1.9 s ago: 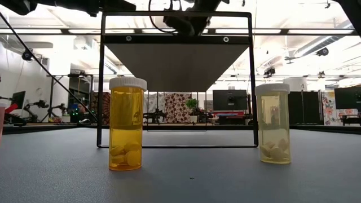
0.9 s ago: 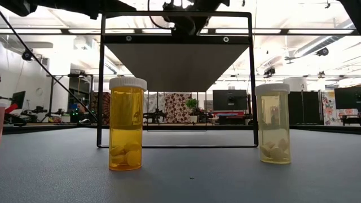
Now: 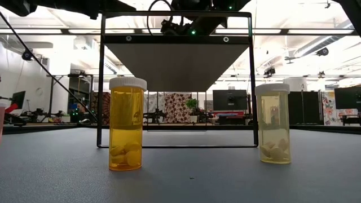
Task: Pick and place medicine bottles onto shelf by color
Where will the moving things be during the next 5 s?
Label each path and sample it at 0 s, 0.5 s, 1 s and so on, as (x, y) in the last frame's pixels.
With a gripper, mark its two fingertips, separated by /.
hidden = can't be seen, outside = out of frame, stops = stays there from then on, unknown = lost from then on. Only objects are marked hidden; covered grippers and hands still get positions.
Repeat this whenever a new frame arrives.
pale yellow pill bottle: hidden hidden hidden hidden hidden hidden hidden (193, 25) (207, 12) (214, 5) (213, 6)
robot's left gripper: (129, 11)/(133, 11) (129, 11)/(133, 11) (129, 10)/(132, 10) (129, 3)/(132, 1) outside outside outside outside outside outside outside
robot's right gripper: (156, 72)/(160, 74) (157, 73)/(159, 74) (160, 55)/(162, 56) (180, 28)/(180, 29) (182, 55)/(185, 59) (177, 72)/(181, 75) (179, 72)/(181, 73) (185, 40)/(186, 42) (198, 2)/(198, 5) (200, 3)/(200, 7) (200, 5)/(200, 8)

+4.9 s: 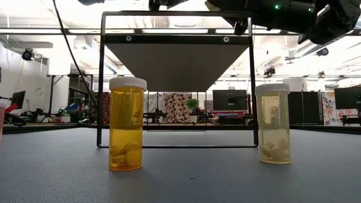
pale yellow pill bottle: (213, 6) (213, 6) (213, 7) (211, 6) (187, 12) (158, 20) hidden hidden hidden hidden hidden
robot's left gripper: outside outside outside outside outside (146, 27)/(147, 27) (156, 48)/(157, 48) (155, 53)/(156, 53) (155, 55)/(154, 55) (154, 58)/(153, 58) (153, 60)/(153, 59)
robot's right gripper: (200, 5)/(200, 8) (200, 6)/(200, 9) (199, 8)/(200, 11) (200, 7)/(200, 12) (203, 11)/(205, 19) (206, 19)/(207, 27) (205, 23)/(207, 31) stops

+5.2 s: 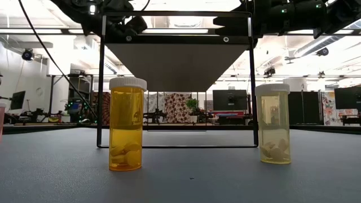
robot's left gripper: (153, 62)/(153, 61) (154, 62)/(154, 61) (154, 63)/(154, 62) (153, 64)/(153, 62) (152, 59)/(152, 57) (137, 50)/(136, 50) (136, 69)/(136, 69) (143, 68)/(143, 68) (145, 66)/(145, 66) stops
robot's right gripper: (205, 26)/(207, 34) (205, 26)/(207, 34) (205, 26)/(207, 34) (205, 26)/(207, 33) (205, 25)/(207, 33) (205, 26)/(207, 33) (206, 34)/(207, 40) stops

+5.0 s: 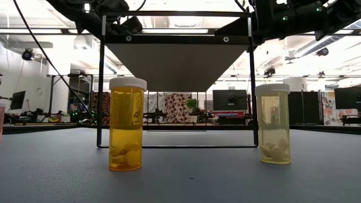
white medicine bottle with blue label: hidden hidden hidden hidden hidden hidden hidden hidden (315, 21) (259, 23) (221, 35)
robot's left gripper: (147, 64)/(147, 64) (141, 41)/(141, 41) outside outside outside outside outside outside outside outside outside
robot's right gripper: (207, 37)/(207, 42) (212, 34)/(212, 43) (246, 12)/(246, 32) (351, 28)/(359, 37) outside outside outside outside (314, 11)/(322, 21) (245, 11)/(252, 21) (205, 27)/(211, 34)

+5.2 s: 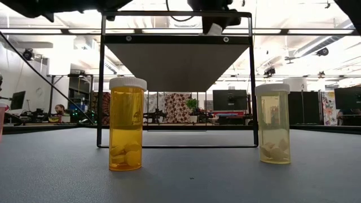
white medicine bottle with blue label: (209, 41) (209, 43) (208, 44) hidden hidden hidden hidden hidden hidden (183, 45) (183, 45)
robot's right gripper: (200, 35)/(206, 42) (200, 38)/(206, 43) (197, 38)/(202, 43) (195, 36)/(201, 44) (203, 25)/(206, 31) (217, 53)/(217, 53) (198, 43)/(198, 43) (203, 38)/(203, 38) (191, 46)/(191, 46) (190, 34)/(190, 34) (179, 33)/(179, 33)

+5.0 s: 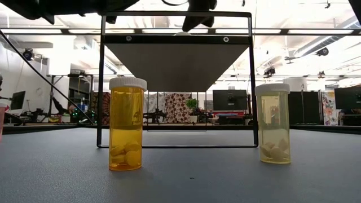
robot's right gripper: (179, 33)/(179, 33) (174, 41)/(174, 41) (170, 42)/(170, 42) (171, 44)/(171, 44) (172, 38)/(172, 38) (180, 16)/(180, 16) outside outside outside (292, 67)/(264, 73) (265, 90)/(246, 88)

